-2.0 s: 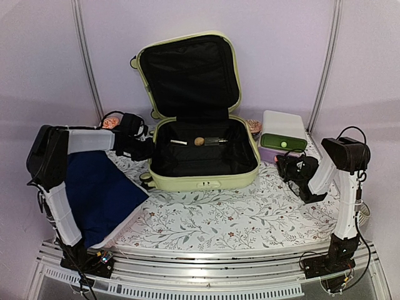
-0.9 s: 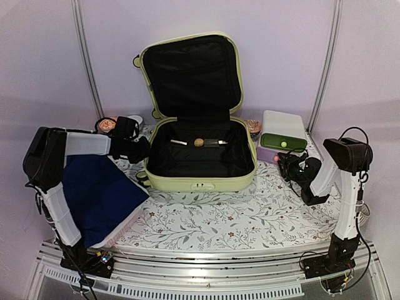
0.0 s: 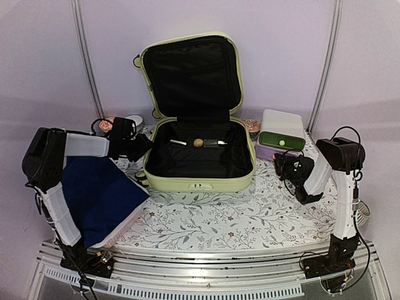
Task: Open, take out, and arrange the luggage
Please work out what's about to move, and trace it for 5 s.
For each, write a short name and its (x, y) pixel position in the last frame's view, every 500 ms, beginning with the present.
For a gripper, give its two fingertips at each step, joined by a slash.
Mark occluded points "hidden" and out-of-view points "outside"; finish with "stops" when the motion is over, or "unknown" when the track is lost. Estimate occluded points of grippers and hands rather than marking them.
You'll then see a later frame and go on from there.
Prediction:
purple drawer: (277, 146) (280, 152) (283, 163) (283, 168) stops
green drawer: (282, 136) (285, 138) (288, 140) stops
robot's left gripper: (143, 152)/(152, 144) (134, 141)/(143, 133) (130, 138)/(140, 131) (137, 134)/(150, 128) (152, 125)/(168, 125) (177, 127)/(196, 132) (191, 136)/(205, 140) (194, 136)/(205, 139) (197, 141)/(198, 141) (189, 138)/(202, 142) (196, 141)/(199, 142)
robot's right gripper: (276, 154)/(275, 159) (279, 160)/(278, 164) (285, 175)/(285, 179) (287, 180)/(286, 192) (292, 174)/(292, 187) (294, 150)/(302, 159) (291, 152)/(302, 158) (290, 156)/(301, 163) (289, 157)/(301, 163) stops

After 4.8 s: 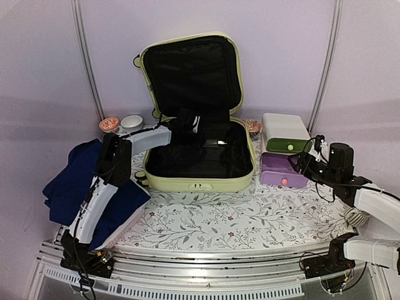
tan makeup sponge: hidden (194, 141) (214, 129) (239, 135) (243, 137) (243, 137) (244, 139) (252, 144) (278, 144) (276, 149) (272, 153)
robot's left gripper: (192, 139)/(204, 141) (194, 141)/(194, 141) (210, 123)/(210, 123) (236, 134)/(236, 134) (237, 133)/(237, 133) (238, 134)/(238, 134) (237, 135)/(238, 135) (212, 136)/(219, 135) (196, 129)/(203, 127) (192, 132)/(201, 131) (170, 129)/(191, 129)
robot's right gripper: (288, 158)/(300, 164) (286, 160)/(298, 166) (262, 147)/(273, 145) (252, 166)/(260, 142) (240, 165)/(246, 138) (239, 150)/(245, 132) (239, 147)/(243, 134) (248, 153)/(252, 144) (279, 151)/(286, 147) (282, 161)/(300, 153) (283, 146)/(304, 143)

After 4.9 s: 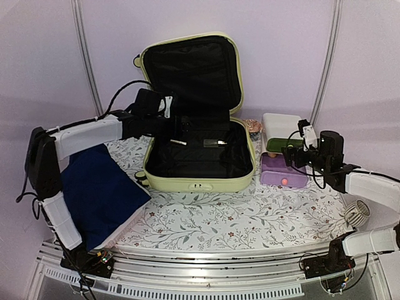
robot's left gripper: (172, 127)/(192, 128) (167, 132)/(181, 125) (174, 143)/(181, 132) (175, 139)/(179, 129) (176, 138)/(179, 127) (177, 141)/(181, 129) (182, 150)/(187, 139) (178, 145)/(182, 136) (180, 144)/(183, 135) (183, 142)/(186, 134) (184, 136)/(185, 132)
robot's right gripper: (282, 148)/(303, 143) (287, 148)/(308, 154) (291, 148)/(311, 156) (292, 148)/(311, 155) (293, 148)/(313, 156) (292, 148)/(312, 156) (291, 149)/(311, 157) (292, 150)/(311, 157) (291, 151)/(310, 158) stops

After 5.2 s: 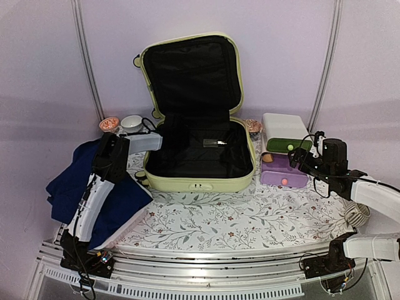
rose gold lipstick tube: hidden hidden (179, 142) (179, 142) (179, 142) (181, 142) hidden (180, 137) (203, 126) (220, 120) (224, 124)
robot's left gripper: (184, 134)/(185, 132) (185, 143)/(186, 142) (176, 122)/(183, 117) (179, 126)/(189, 139) (175, 131)/(177, 144) (178, 131)/(177, 145) (177, 136)/(177, 139) (179, 127)/(179, 131) (205, 124)/(207, 129) (223, 120)/(224, 124) (228, 127)/(226, 130)
robot's right gripper: (290, 153)/(308, 161) (289, 153)/(307, 162) (290, 154)/(308, 162) (288, 155)/(306, 163) (290, 155)/(307, 163) (289, 156)/(305, 164) (286, 158)/(303, 167) (281, 169)/(297, 176) (272, 173)/(287, 177) (253, 150)/(260, 138) (242, 124)/(247, 112)

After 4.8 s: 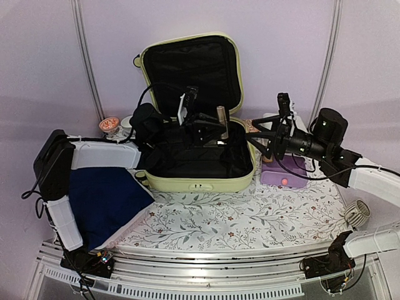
rose gold lipstick tube: (223, 122) (226, 127) (229, 132) (235, 133) hidden hidden hidden (284, 169) stops
robot's left gripper: (227, 125)/(226, 128) (230, 131)/(229, 134) (233, 134)/(233, 138) (230, 133)/(231, 147) (205, 119)/(217, 133) (196, 126)/(211, 138) (193, 125)/(208, 138) (190, 125)/(206, 138) (166, 119)/(187, 122) (164, 124)/(185, 125) (164, 130)/(184, 131)
robot's right gripper: (246, 136)/(252, 123) (231, 127)/(235, 117) (227, 128)/(228, 123) (228, 128)/(229, 125) (266, 139)/(271, 137) (279, 157)/(283, 155) (279, 162)/(286, 157) (278, 162)/(291, 155) (285, 184)/(295, 184) (287, 187)/(291, 192) (290, 183)/(292, 190)

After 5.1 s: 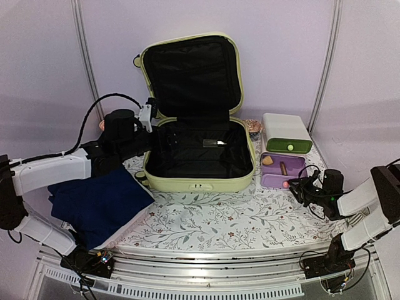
purple drawer: (284, 171) (283, 161) (283, 154) (283, 151) stops
green drawer: (288, 141) (288, 141) (288, 141) (288, 141) (288, 141) (288, 141) (288, 139) (289, 146) (290, 148) stops
rose gold lipstick tube: (284, 169) (282, 160) hidden hidden hidden hidden hidden hidden hidden hidden hidden
robot's left gripper: (164, 129)/(184, 131) (163, 129)/(183, 131) (164, 131)/(185, 133) (166, 132)/(186, 134) (166, 131)/(186, 133) (165, 131)/(185, 133) (165, 131)/(185, 133) (168, 134)/(187, 136) (168, 136)/(188, 137) (187, 133)/(203, 143) (199, 135)/(204, 146)
robot's right gripper: (289, 181)/(291, 187) (286, 168)/(287, 174) (290, 163)/(290, 166) (291, 158)/(291, 162) (295, 143)/(295, 151) (292, 142)/(292, 150) (291, 143)/(291, 148) (294, 152)/(294, 157) (296, 151)/(296, 163) (303, 152)/(305, 165) (310, 151)/(317, 161)

